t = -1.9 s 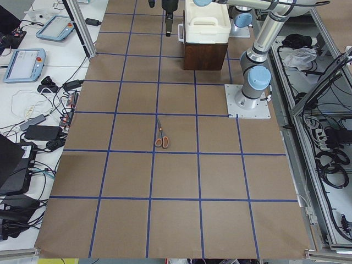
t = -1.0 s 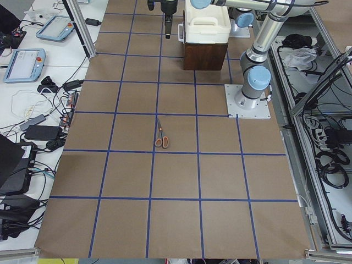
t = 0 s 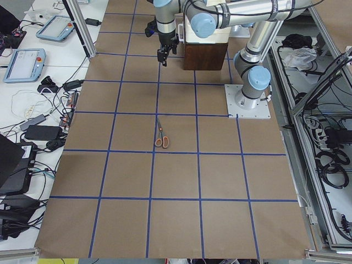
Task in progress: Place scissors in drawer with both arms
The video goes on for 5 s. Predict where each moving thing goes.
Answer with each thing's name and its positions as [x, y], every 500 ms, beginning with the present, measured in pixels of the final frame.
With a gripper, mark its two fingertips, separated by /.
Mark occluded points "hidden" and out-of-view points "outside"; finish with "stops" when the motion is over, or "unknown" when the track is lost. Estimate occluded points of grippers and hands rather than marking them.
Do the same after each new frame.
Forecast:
orange-handled scissors: [161, 136] [161, 136] [161, 136] [161, 136] [161, 136] [161, 136] [161, 136] [161, 136] [159, 133] [152, 125] [145, 116]
robot's left gripper: [165, 67]/[174, 56] [162, 94]/[175, 85] [151, 112]/[166, 106] [150, 127]/[165, 122] [154, 135]/[169, 132] [152, 136]/[167, 134] [151, 134]/[166, 132] [153, 134]/[167, 133] [155, 135]/[166, 134] [155, 133]/[161, 133] [144, 117]/[149, 118]
robot's right gripper: [170, 22]/[161, 17] [178, 27]/[167, 25] [177, 28]/[166, 26] [180, 26]/[168, 27] [177, 30]/[165, 32] [178, 31]/[166, 33] [181, 31]/[169, 34] [180, 33]/[169, 36] [178, 34]/[166, 37] [175, 33]/[163, 36] [173, 33]/[161, 35]

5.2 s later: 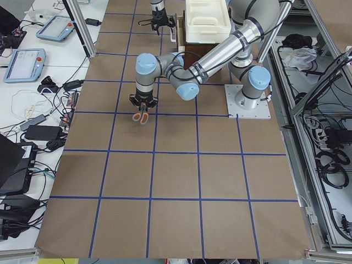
orange-handled scissors: [142, 112] [146, 89] [151, 66] [154, 48] [155, 48] [155, 49] [154, 49] [154, 50] [154, 50] [154, 49] [155, 47]
wooden drawer with white handle: [188, 36] [185, 36] [183, 36] [180, 36] [180, 36] [180, 37] [179, 37] [177, 37] [174, 37] stops
robot's left gripper: [138, 102]/[144, 103] [141, 75]/[147, 76] [149, 53]/[155, 54] [153, 47]/[159, 47] stops
robot's right gripper: [171, 34]/[158, 36] [167, 34]/[154, 35] [162, 32]/[149, 32] [160, 32]/[148, 31] [164, 32]/[151, 33] [165, 34]/[152, 35] [163, 36]/[151, 37] [160, 36]/[148, 36] [157, 35]/[144, 35] [154, 35]/[142, 35] [153, 34]/[140, 34]

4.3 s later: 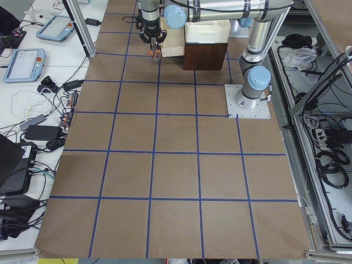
orange-handled scissors: [154, 50] [155, 48] [156, 46] [157, 43] [161, 37] [165, 31] [168, 30] [170, 31] [171, 32] [172, 35] [172, 40]
robot's left gripper: [152, 49]/[158, 49] [152, 49]/[158, 49] [152, 49]/[158, 48] [156, 41]/[161, 41] [162, 32]/[167, 31] [164, 29]/[169, 28] [168, 30]/[172, 29] [170, 31]/[175, 30] [170, 32]/[175, 31] [168, 32]/[177, 30] [165, 26]/[178, 23]
robot's right gripper: [156, 35]/[143, 35] [153, 35]/[141, 34] [152, 34]/[140, 33] [149, 28]/[137, 27] outside outside outside outside stops

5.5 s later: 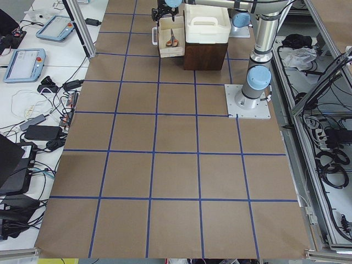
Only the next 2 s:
robot's left gripper: [158, 28]/[171, 23] [161, 36]/[171, 28] [167, 40]/[172, 30] [161, 40]/[164, 31] [159, 41]/[160, 31]

